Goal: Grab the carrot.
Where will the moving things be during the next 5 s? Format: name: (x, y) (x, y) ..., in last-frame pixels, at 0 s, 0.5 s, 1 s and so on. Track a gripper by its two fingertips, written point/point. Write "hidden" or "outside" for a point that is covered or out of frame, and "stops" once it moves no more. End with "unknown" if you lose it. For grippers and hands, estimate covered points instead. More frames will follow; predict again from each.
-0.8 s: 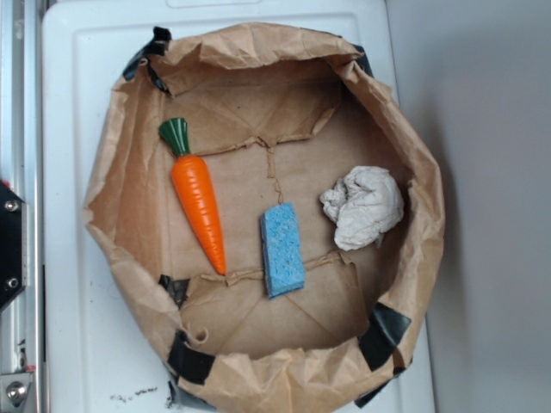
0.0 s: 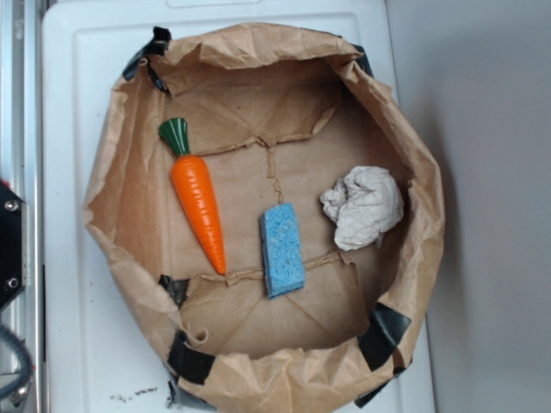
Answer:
robot's right gripper: outside outside (92, 165)/(86, 296) (205, 140)/(171, 246) (225, 146)/(186, 247) (252, 126)/(201, 216) (266, 105)/(197, 171) (249, 168)/(183, 219) (242, 162)/(174, 208) (236, 159)/(166, 201) (226, 179)/(162, 218)

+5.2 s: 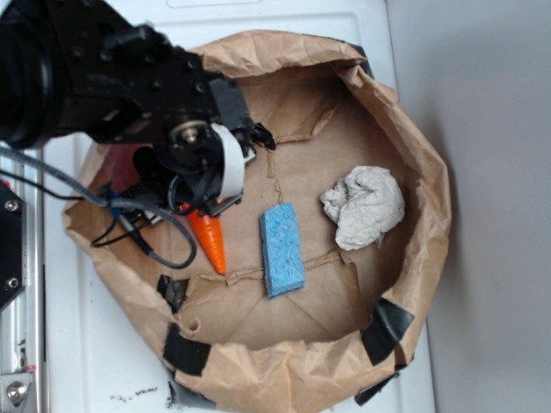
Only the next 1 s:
orange toy carrot: (195, 194) (223, 186) (239, 159)
robot's right gripper: (225, 182)/(170, 216) (248, 177)/(204, 206) (249, 140)/(218, 191)

